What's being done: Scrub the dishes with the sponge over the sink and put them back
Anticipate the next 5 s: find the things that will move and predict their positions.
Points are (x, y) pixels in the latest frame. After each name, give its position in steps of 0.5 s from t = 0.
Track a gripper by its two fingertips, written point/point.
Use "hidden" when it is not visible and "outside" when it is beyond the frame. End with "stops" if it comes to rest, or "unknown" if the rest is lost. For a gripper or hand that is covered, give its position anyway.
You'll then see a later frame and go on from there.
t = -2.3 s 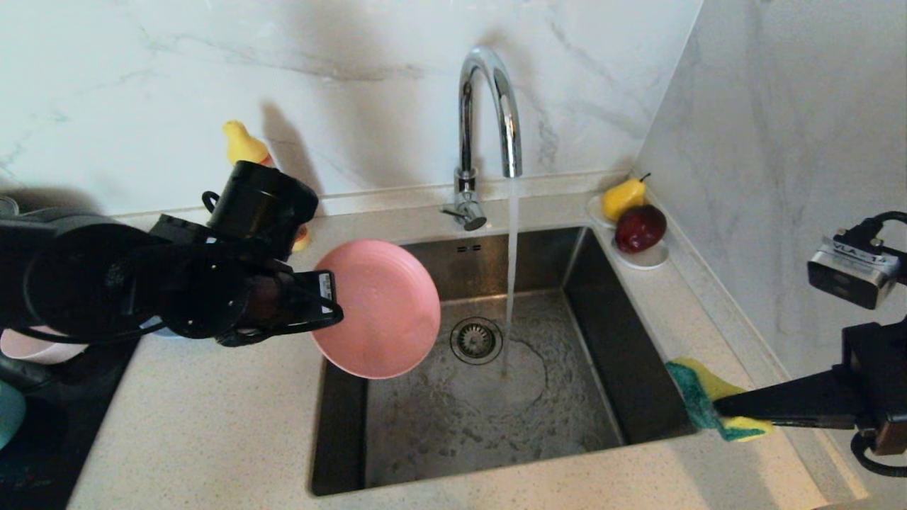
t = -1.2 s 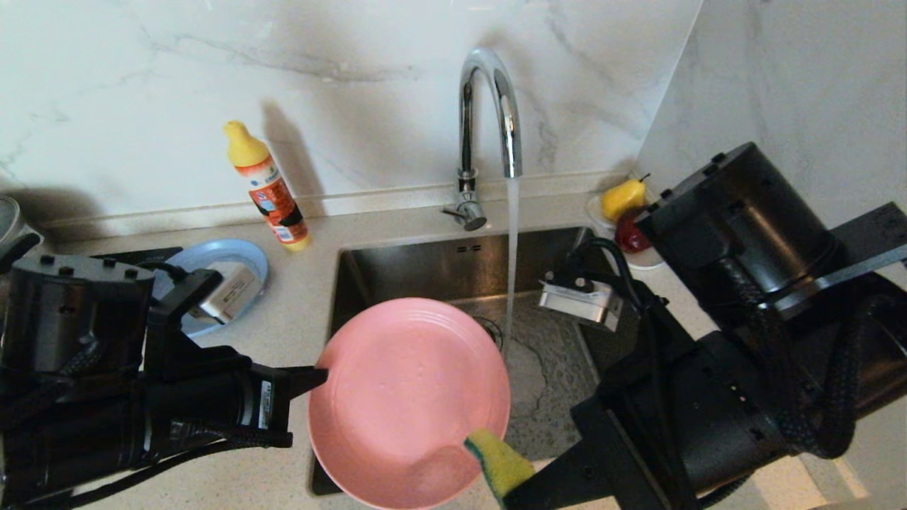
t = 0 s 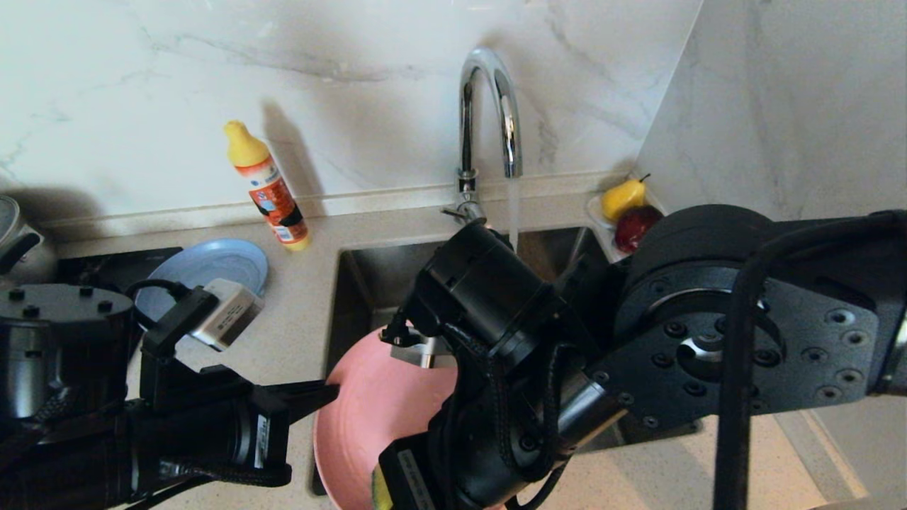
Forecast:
pink plate: (421, 435) (422, 446) (424, 456) (424, 445) (427, 432) (427, 433) (426, 437) (424, 444) (425, 437) (430, 417) (451, 370)
yellow and green sponge: (397, 497) (410, 463) (424, 429) (441, 418) (461, 445) (428, 464) (410, 461) (428, 413) (474, 416) (504, 434) (616, 324)
robot's left gripper: (332, 389)/(333, 390) (335, 405)/(336, 406) (332, 415)/(332, 416) (331, 406)/(332, 407) (331, 395)/(332, 396) (332, 397)/(332, 398) (333, 398)/(334, 398) (332, 406)/(332, 406) (332, 398)/(333, 398) (334, 391)/(335, 391) (367, 337)/(368, 337)
robot's right gripper: outside (416, 462)/(418, 462) (431, 418)/(433, 418) (453, 415)/(455, 415) (472, 445)/(474, 445) (433, 474)/(435, 474) (402, 469)/(404, 469) (431, 402)/(432, 402) (486, 413)/(488, 413) (506, 465)/(508, 465) (632, 306)/(633, 306)

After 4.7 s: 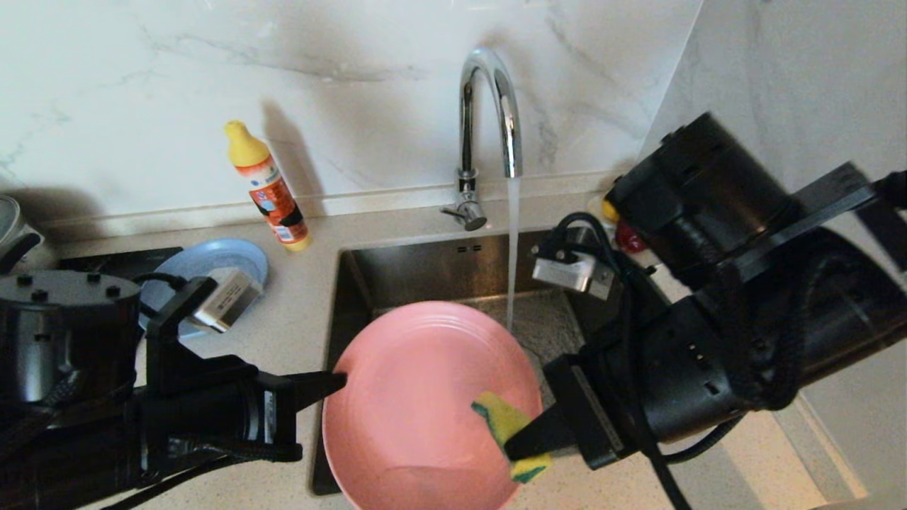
pink plate: (432, 409) (463, 351) (495, 314) (519, 312) (508, 315) (443, 306) (368, 289) (365, 290) (361, 292) (361, 274) (361, 266)
yellow and green sponge: (512, 438) (673, 309) (780, 300) (791, 339) (786, 353) (783, 364) (778, 378) (765, 383) (765, 388) stops
robot's left gripper: (340, 379)/(341, 379) (386, 313)/(387, 313) (427, 299)/(428, 299) (458, 295)/(459, 295) (464, 303)/(465, 303) (377, 290)/(378, 290) (302, 280)/(303, 280) (296, 279)/(297, 279) (293, 278)/(294, 278) (297, 255)/(298, 255) (298, 243)/(299, 243)
robot's right gripper: (515, 444)/(517, 444) (712, 256)/(713, 257) (787, 304)/(787, 305) (801, 340)/(802, 341) (792, 357)/(793, 358) (791, 370)/(792, 370) (785, 383)/(785, 384) (772, 389)/(773, 389) (771, 393)/(772, 394) stops

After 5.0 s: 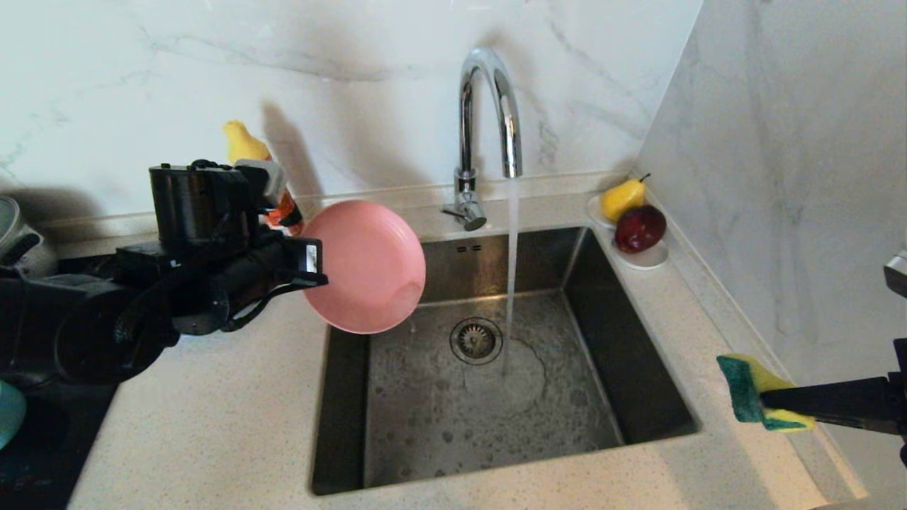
pink plate: (361, 266) (358, 271) (310, 302) (228, 344) (177, 375) (173, 387) (180, 395) stops
yellow and green sponge: (761, 394) (760, 396) (747, 393) (731, 391) (723, 391) stops
robot's left gripper: (298, 243)/(299, 243) (297, 243)/(298, 243) (243, 277)/(244, 277) (123, 339)/(124, 338) (83, 389)/(84, 389) (81, 398)/(82, 398) (73, 404)/(106, 382) (76, 341)/(115, 318) (186, 227)/(187, 227) (69, 239)/(71, 239) outside
robot's right gripper: (768, 398)/(769, 399) (767, 402)/(768, 403) (751, 400)/(752, 401) (735, 393)/(735, 394) (726, 395)/(727, 396) stops

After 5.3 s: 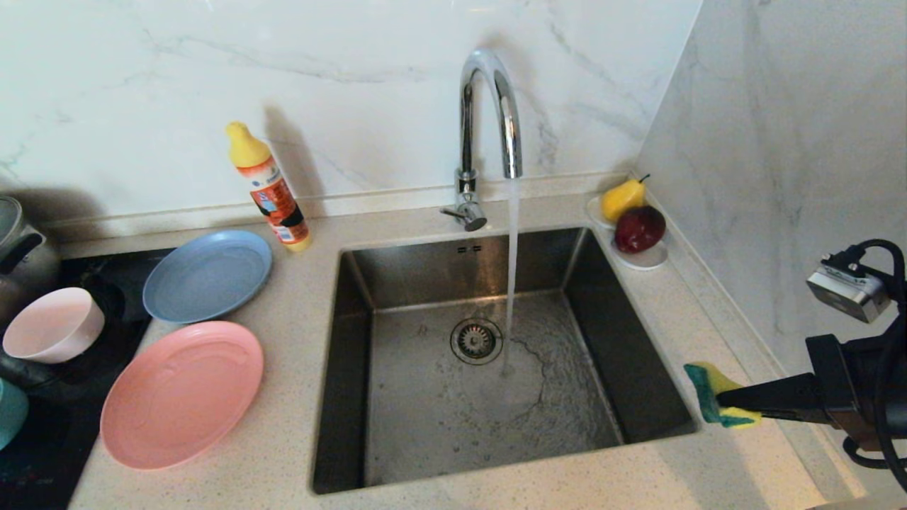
yellow and green sponge: (721, 395) (727, 386) (744, 374) (767, 399) (768, 428) (745, 407) (724, 390) (713, 381) (713, 381) (705, 378) (703, 375)
robot's right gripper: (724, 399)/(725, 400) (727, 392)/(728, 393) (747, 380)/(748, 381) (771, 412)/(772, 412) (771, 441)/(772, 441) (750, 430)/(751, 429) (725, 407)/(726, 407) (711, 394)/(712, 394) (715, 397)/(716, 396) (712, 401)/(713, 401) (700, 407)/(728, 389)

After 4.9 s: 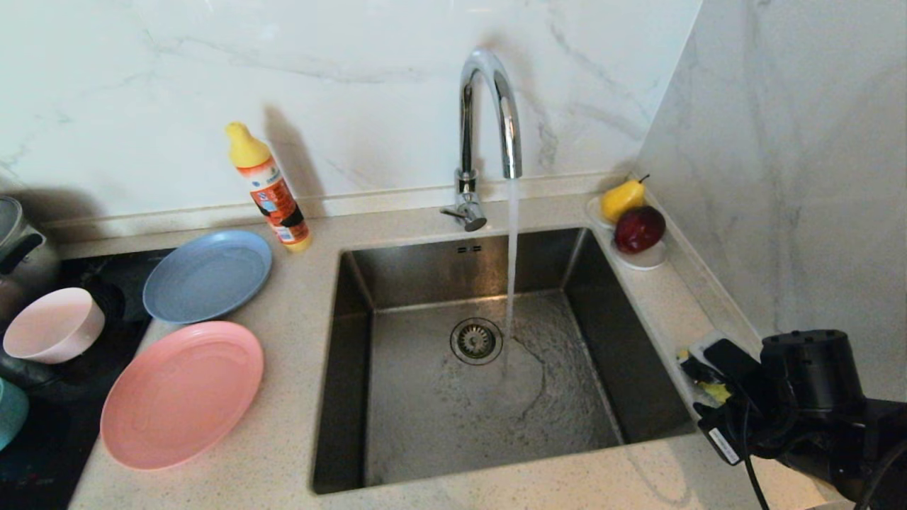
robot's right gripper: (702, 406)/(725, 391) (689, 408)/(739, 381) (683, 406)/(748, 387) (673, 407)/(743, 398) (665, 409)/(736, 402) (657, 404)/(726, 398) (657, 395)/(727, 391) (668, 366)/(743, 362) (718, 333)/(753, 331) (840, 392)/(842, 392) outside

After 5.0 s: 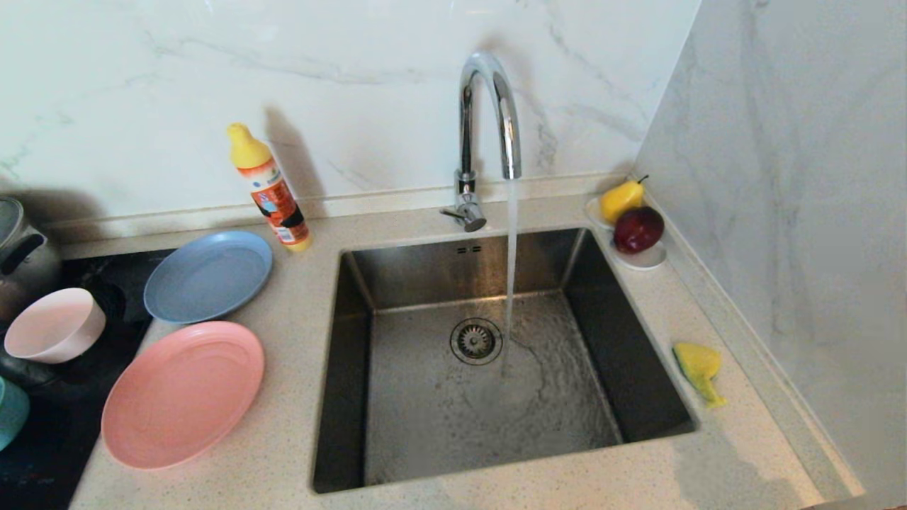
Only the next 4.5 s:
robot's left gripper: outside outside outside outside outside outside (123, 248)/(123, 248) (366, 222)/(366, 222) (423, 247)/(423, 247) (440, 255)/(441, 255)

